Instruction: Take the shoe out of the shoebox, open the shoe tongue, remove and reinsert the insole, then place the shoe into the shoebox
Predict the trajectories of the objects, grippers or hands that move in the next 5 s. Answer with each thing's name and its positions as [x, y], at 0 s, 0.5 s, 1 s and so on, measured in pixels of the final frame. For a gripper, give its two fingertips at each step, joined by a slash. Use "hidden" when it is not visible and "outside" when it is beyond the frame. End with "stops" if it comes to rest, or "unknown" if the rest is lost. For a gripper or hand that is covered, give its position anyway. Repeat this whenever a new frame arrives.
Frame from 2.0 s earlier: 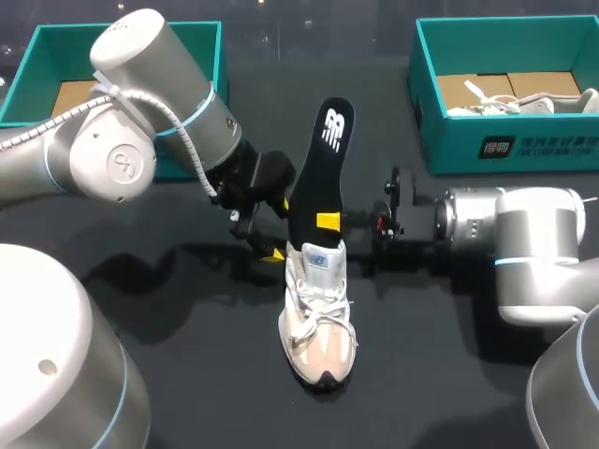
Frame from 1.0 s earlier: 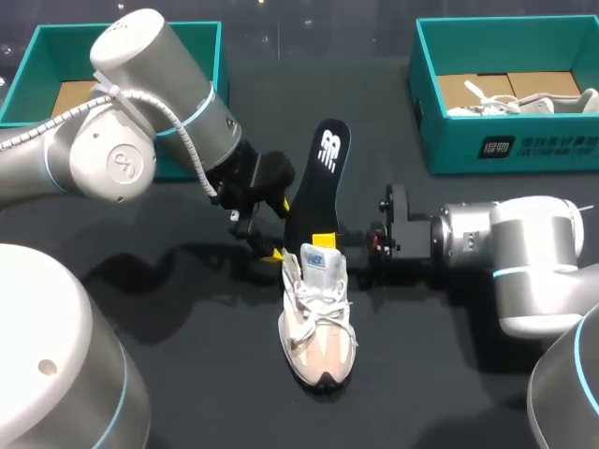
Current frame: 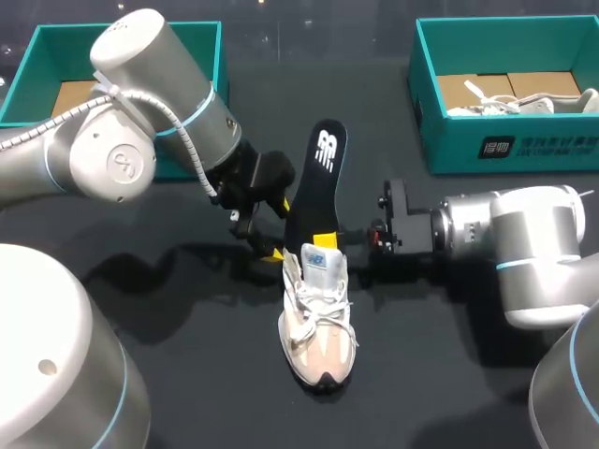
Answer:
black insole with white logo: [314, 218] [314, 216] [310, 213] [308, 211] [309, 212] [313, 213] [314, 219] [317, 239] [317, 247] [317, 248] [319, 257]
robot's right gripper: [313, 244]/[313, 244] [312, 242]/[312, 241] [309, 238]/[309, 235] [309, 236]/[308, 232] [308, 234]/[307, 229] [305, 220]/[304, 215] [305, 210]/[304, 209] [310, 236]/[310, 236] [310, 245]/[310, 243] [308, 227]/[307, 221] [307, 218]/[307, 217]

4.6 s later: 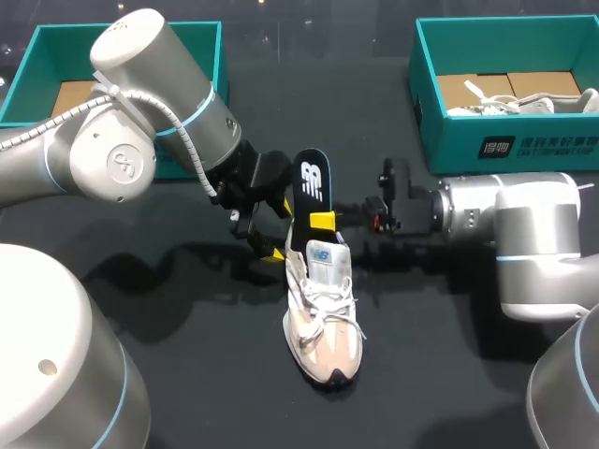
black insole with white logo: [317, 248] [319, 260] [321, 272] [321, 277] [322, 280] [322, 285] [323, 288] [323, 290] [323, 296] stops
robot's right gripper: [309, 222]/[308, 216] [307, 220]/[307, 219] [311, 247]/[311, 247] [309, 234]/[309, 229] [309, 217]/[309, 214] [314, 242]/[314, 241] [312, 232]/[312, 225] [313, 221]/[313, 220] [313, 241]/[314, 240] [311, 222]/[312, 214] [311, 229]/[311, 228]

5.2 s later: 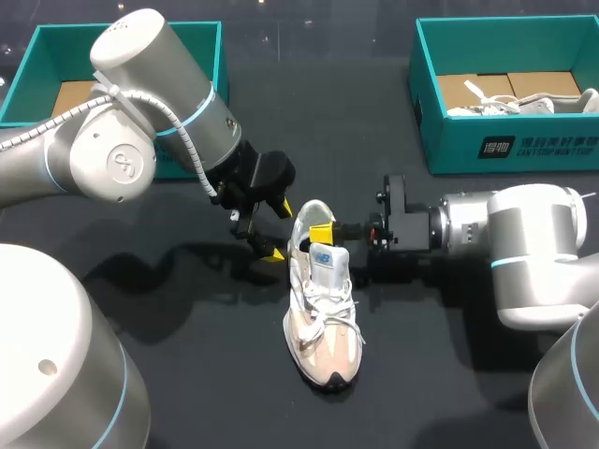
robot's left gripper: [285, 221]/[279, 259] [285, 219]/[279, 258] [276, 213]/[266, 252] [253, 197]/[237, 236] [231, 178]/[210, 217] [208, 156]/[181, 193] [180, 134]/[146, 169] [171, 132]/[135, 166] [149, 110]/[110, 141] [148, 103]/[107, 133] [147, 101]/[105, 130]
robot's right gripper: [309, 237]/[309, 236] [305, 226]/[308, 218] [314, 217]/[319, 208] [331, 210]/[337, 204] [350, 191]/[356, 189] [357, 187]/[362, 186] [343, 190]/[344, 190] [336, 197]/[336, 197] [312, 219]/[312, 219] [318, 223]/[319, 223] [318, 229]/[319, 229]

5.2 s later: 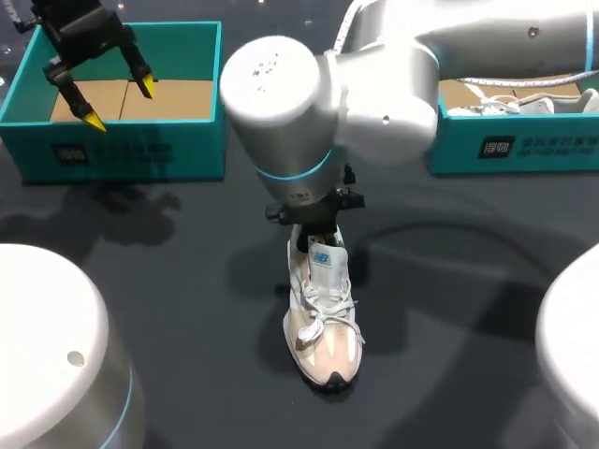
robot's right gripper: [324, 235]/[324, 235] [324, 240]/[324, 240] [326, 252]/[326, 252] [322, 250]/[323, 250] [336, 249]/[336, 248] [321, 253]/[321, 253] [330, 236]/[331, 236] [333, 245]/[333, 245] [326, 261]/[327, 261] [322, 253]/[322, 253] [322, 247]/[322, 247]

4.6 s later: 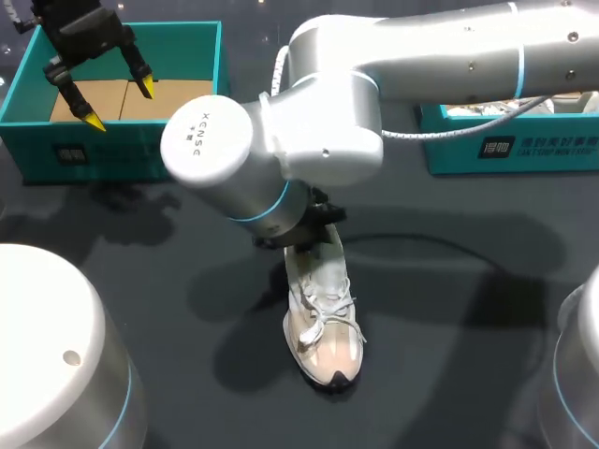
robot's right gripper: [319, 249]/[319, 249] [325, 248]/[326, 248] [317, 260]/[317, 260] [312, 250]/[312, 250] [318, 253]/[318, 253] [305, 259]/[325, 253] [304, 260]/[326, 254] [293, 262]/[332, 251] [290, 263]/[339, 250] [296, 267]/[342, 257] [301, 266]/[336, 259]

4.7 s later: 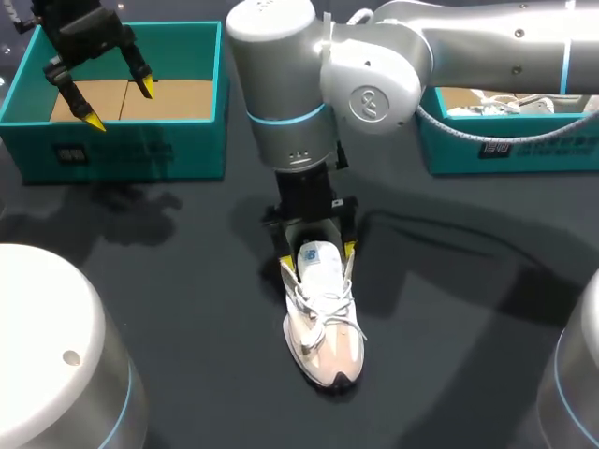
robot's right gripper: [293, 268]/[341, 257] [298, 267]/[341, 259] [291, 266]/[341, 257] [294, 265]/[346, 258] [293, 265]/[344, 256] [287, 267]/[336, 255] [290, 271]/[337, 260] [291, 278]/[337, 264] [303, 286]/[349, 273] [314, 288]/[347, 281] [316, 273]/[330, 269]

